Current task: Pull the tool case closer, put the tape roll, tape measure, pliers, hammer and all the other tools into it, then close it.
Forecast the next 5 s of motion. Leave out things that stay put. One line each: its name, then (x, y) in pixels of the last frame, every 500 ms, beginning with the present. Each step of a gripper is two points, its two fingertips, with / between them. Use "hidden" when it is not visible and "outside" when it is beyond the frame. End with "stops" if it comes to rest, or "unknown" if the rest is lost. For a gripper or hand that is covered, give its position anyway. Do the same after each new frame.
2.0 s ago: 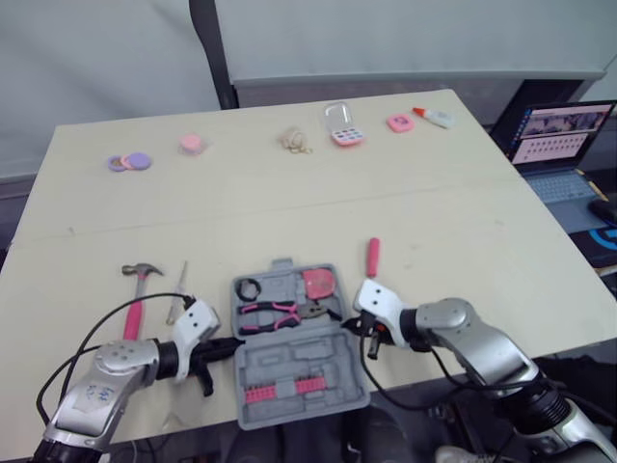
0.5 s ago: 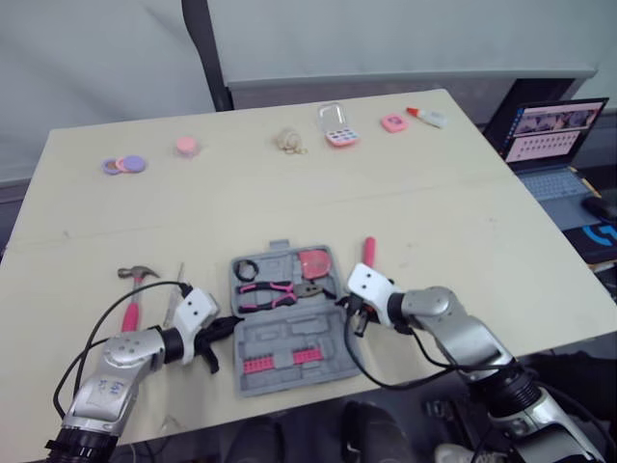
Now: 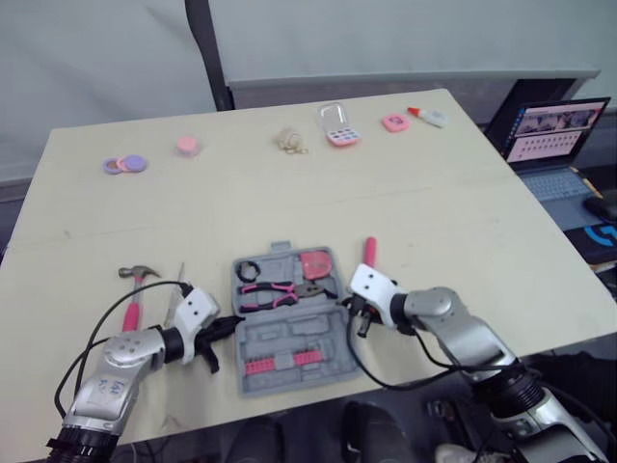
left gripper: (245, 317)/(245, 320) (246, 315)/(246, 318) (247, 312)/(247, 315) (245, 312)/(245, 315) (227, 318)/(227, 321) (188, 325)/(188, 328) (152, 398)/(156, 403) (130, 431)/(145, 443) (130, 397)/(164, 421) (136, 341)/(176, 353) (144, 297)/(189, 299)
right gripper: (340, 302)/(340, 305) (339, 299)/(339, 302) (339, 296)/(339, 299) (342, 294)/(342, 297) (357, 293)/(357, 296) (371, 297)/(370, 300) (402, 348)/(400, 355) (424, 367)/(417, 388) (430, 338)/(416, 384) (428, 316)/(415, 364) (428, 299)/(415, 347)

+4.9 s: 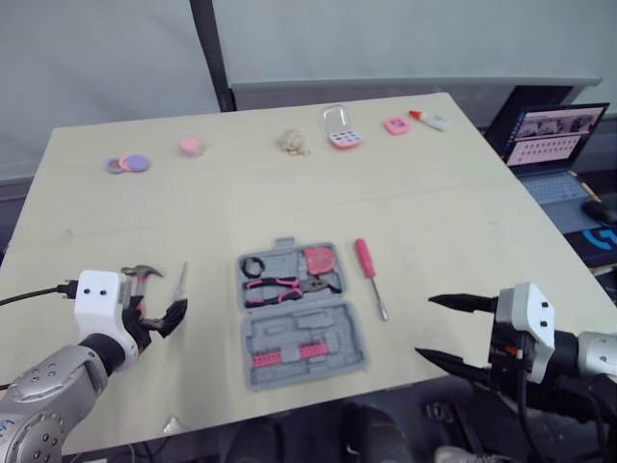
clear tester screwdriver: (178, 296) (178, 296) (178, 296) (178, 296) (180, 295) (182, 294) (180, 294) (199, 294) (250, 296) (272, 301) (286, 307)
left gripper: (141, 297)/(186, 299) (156, 296)/(199, 298) (171, 293)/(210, 292) (166, 300)/(205, 299) (167, 300)/(203, 299) (170, 299)/(199, 299) (174, 297)/(189, 297) (196, 296)/(200, 298) (243, 298)/(245, 302) (267, 302)/(268, 306) (285, 306)/(285, 311)
right gripper: (427, 299)/(415, 348) (431, 297)/(415, 344) (435, 296)/(417, 343) (433, 298)/(415, 345) (430, 296)/(412, 344) (428, 295)/(410, 344) (426, 295)/(408, 344) (424, 296)/(407, 346) (421, 299)/(405, 349) (422, 306)/(407, 356) (424, 313)/(410, 364)

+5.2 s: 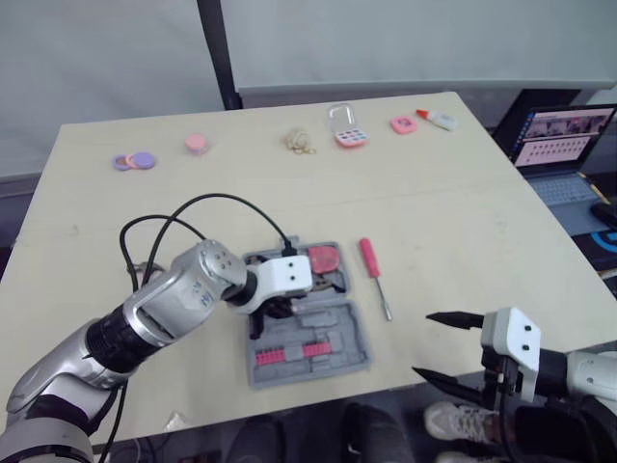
left gripper: (292, 308)/(292, 313) (291, 314)/(291, 320) (291, 314)/(292, 319) (294, 314)/(295, 319) (297, 313)/(298, 318) (297, 302)/(301, 316) (298, 290)/(304, 313) (305, 289)/(305, 294) (295, 303)/(295, 307) (304, 303)/(304, 307) (303, 306)/(303, 309)
right gripper: (425, 316)/(412, 367) (424, 319)/(410, 370) (423, 320)/(409, 372) (424, 320)/(409, 372) (425, 320)/(409, 372) (426, 315)/(408, 367) (426, 311)/(408, 361) (423, 308)/(404, 358) (421, 304)/(403, 355) (424, 309)/(405, 359) (430, 309)/(410, 359)

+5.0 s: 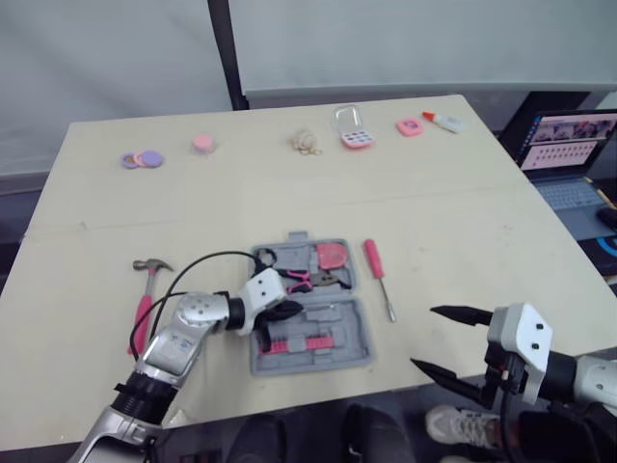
left gripper: (303, 306)/(303, 309) (303, 307)/(303, 311) (304, 307)/(304, 311) (303, 308)/(303, 312) (228, 340)/(244, 355) (153, 371)/(185, 399) (146, 378)/(181, 408) (156, 377)/(191, 408) (120, 336)/(163, 345) (104, 299)/(153, 301) (113, 295)/(158, 295)
right gripper: (430, 309)/(410, 359) (430, 313)/(411, 363) (431, 314)/(411, 364) (432, 312)/(412, 362) (426, 315)/(407, 365) (419, 319)/(403, 367) (423, 327)/(407, 374) (424, 331)/(408, 378) (415, 307)/(400, 358) (401, 287)/(387, 341) (400, 288)/(387, 341)

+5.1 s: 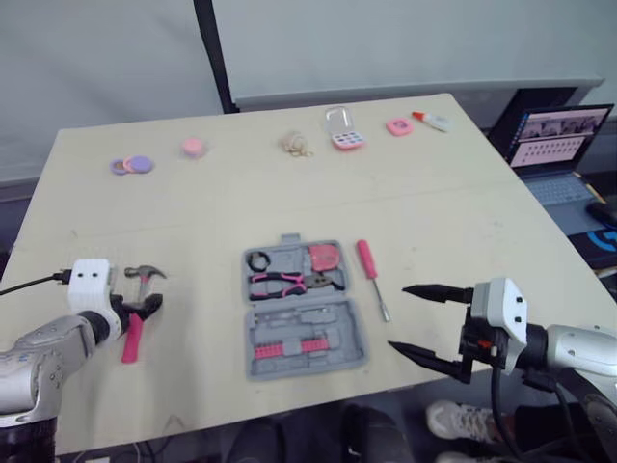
pink-handled hammer: (139, 312) (139, 312) (141, 310) (144, 308) (147, 306) (147, 303) (155, 304) (174, 308) (192, 313) (219, 314) (252, 312)
left gripper: (116, 296)/(160, 296) (122, 297)/(162, 297) (126, 292)/(164, 291) (131, 288)/(168, 287) (140, 284)/(168, 283) (152, 279)/(160, 279) (164, 281)/(172, 282) (193, 288)/(199, 292) (222, 295)/(225, 302) (252, 301)/(254, 308) (282, 306)/(284, 313)
right gripper: (401, 289)/(388, 341) (406, 289)/(391, 341) (408, 288)/(392, 340) (411, 289)/(393, 340) (415, 289)/(395, 340) (415, 289)/(395, 340) (414, 290)/(396, 342) (413, 290)/(397, 342) (411, 290)/(399, 343) (412, 296)/(401, 349) (414, 305)/(404, 359)

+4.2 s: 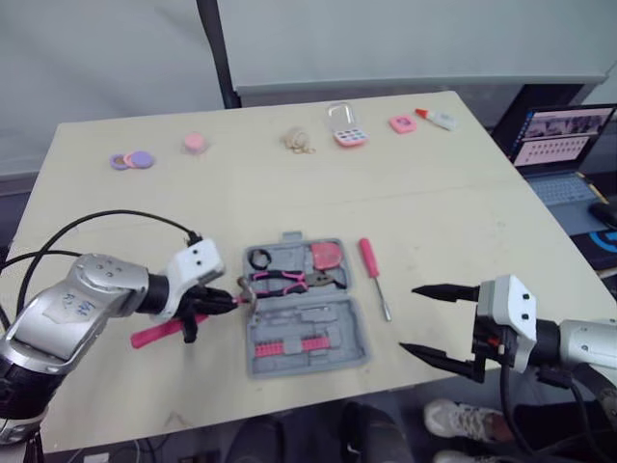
pink-handled hammer: (200, 314) (232, 313) (265, 311) (288, 312) (296, 316) (305, 320) (310, 324) stops
left gripper: (233, 298)/(236, 306) (264, 303)/(266, 310) (294, 308)/(296, 315) (316, 312)/(317, 318) (326, 314)/(327, 321) (336, 317)/(336, 324) (340, 321)/(341, 327) (343, 318)/(344, 327) (349, 296)/(352, 324) (331, 284)/(333, 302) (316, 292)/(317, 296)
right gripper: (411, 290)/(399, 343) (413, 300)/(402, 353) (415, 309)/(405, 363) (417, 315)/(407, 369) (418, 316)/(407, 370) (418, 317)/(407, 370) (421, 323)/(408, 375) (424, 324)/(411, 377) (426, 321)/(411, 375) (425, 316)/(411, 369) (424, 313)/(411, 366)

